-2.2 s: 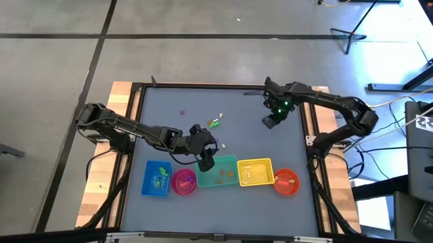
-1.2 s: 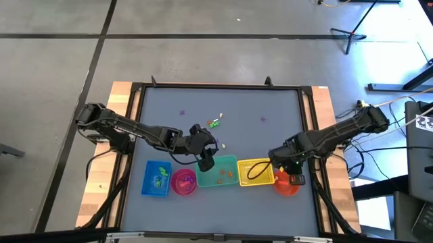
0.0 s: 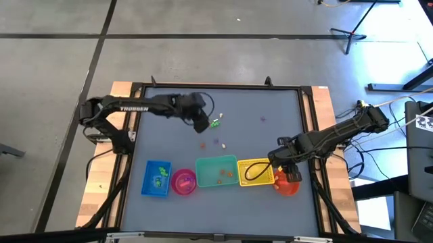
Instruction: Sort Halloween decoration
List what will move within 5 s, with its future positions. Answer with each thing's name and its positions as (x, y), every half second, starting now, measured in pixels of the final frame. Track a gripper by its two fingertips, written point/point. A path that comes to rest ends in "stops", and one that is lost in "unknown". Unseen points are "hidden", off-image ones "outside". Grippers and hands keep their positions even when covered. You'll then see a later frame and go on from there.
robot's left gripper: (201, 112)/(204, 117) (191, 98)/(194, 102) (185, 108)/(186, 112) (183, 107)/(184, 111) (183, 107)/(185, 111) (183, 111)/(184, 115) (183, 111)/(184, 115) (184, 113)/(184, 113) (185, 114)/(185, 115) stops
robot's right gripper: (283, 169)/(282, 160) (276, 171)/(274, 163) (275, 170)/(273, 162) stops

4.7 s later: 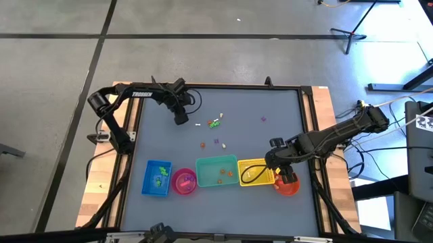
robot's left gripper: (186, 115)/(186, 115) (188, 125)/(188, 125) (186, 160)/(186, 160) (184, 178)/(184, 178) (183, 179)/(183, 181) (191, 168)/(193, 173) (204, 150)/(208, 155) (205, 134)/(210, 138) (205, 135)/(210, 139) (205, 138)/(210, 142) (205, 138)/(210, 143)
robot's right gripper: (275, 170)/(273, 161) (273, 163)/(270, 155) (266, 148)/(264, 140) (250, 129)/(249, 121) (247, 127)/(247, 118) (247, 127)/(247, 118) (247, 127)/(247, 118) (253, 122)/(253, 114) (262, 118)/(262, 111) (266, 121)/(264, 115) (267, 120)/(263, 114)

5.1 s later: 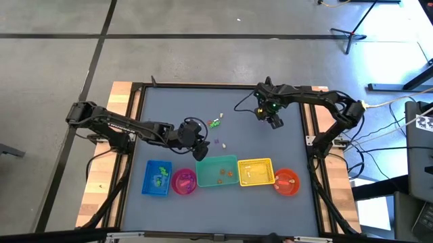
small purple decoration: (263, 119) hidden hidden hidden hidden hidden hidden hidden hidden (186, 184) (184, 183)
robot's left gripper: (205, 138)/(210, 143) (205, 138)/(210, 143) (205, 138)/(210, 144) (205, 138)/(210, 144) (205, 138)/(210, 144) (205, 138)/(210, 144) (205, 136)/(209, 142) (195, 133)/(198, 140) (192, 129)/(195, 135) stops
robot's right gripper: (266, 120)/(263, 114) (266, 122)/(262, 116) (265, 121)/(264, 118) (265, 121)/(264, 119) (264, 122)/(263, 119) (259, 126)/(258, 124) (238, 133)/(237, 131) (211, 158)/(209, 156) (196, 184)/(194, 182) (188, 187)/(187, 185) (188, 187)/(185, 182)

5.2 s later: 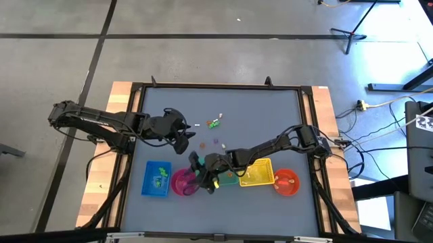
robot's left gripper: (192, 128)/(195, 134) (193, 120)/(197, 126) (208, 112)/(211, 118) (211, 111)/(214, 117) (201, 118)/(203, 125) (198, 118)/(200, 124) (196, 121)/(198, 128) (195, 124)/(196, 128) (195, 126)/(196, 128) stops
robot's right gripper: (187, 182)/(183, 175) (197, 175)/(193, 167) (228, 152)/(224, 144) (252, 146)/(250, 137) (260, 143)/(259, 135) stops

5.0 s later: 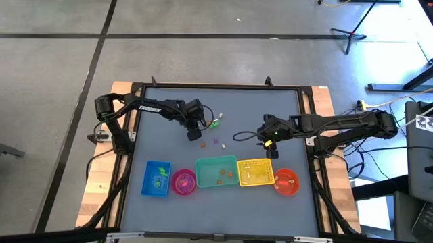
small white bone: hidden hidden hidden (246, 161) (247, 166) (243, 172) stops
robot's left gripper: (197, 128)/(197, 129) (208, 127)/(209, 128) (235, 135)/(235, 135) (246, 159)/(246, 160) (245, 166)/(245, 167) (244, 163)/(245, 169) (242, 144)/(243, 150) (215, 132)/(217, 138) (202, 136)/(202, 142) (204, 140)/(203, 146) (204, 143)/(202, 149)

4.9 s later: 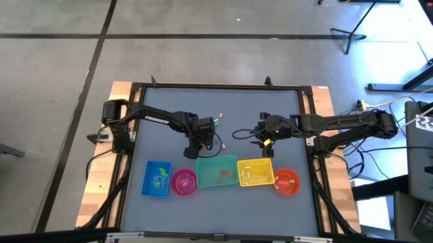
small orange pumpkin: (202, 145) (202, 145) hidden hidden hidden hidden hidden (214, 171) (218, 173) stops
robot's left gripper: (205, 143)/(202, 149) (204, 144)/(202, 149) (204, 145)/(202, 150) (203, 145)/(202, 148) (203, 145)/(202, 148) (206, 139)/(206, 142) (219, 154)/(218, 157) (217, 171)/(216, 174) (218, 164)/(218, 169) (220, 151)/(221, 157) (224, 129)/(227, 133)

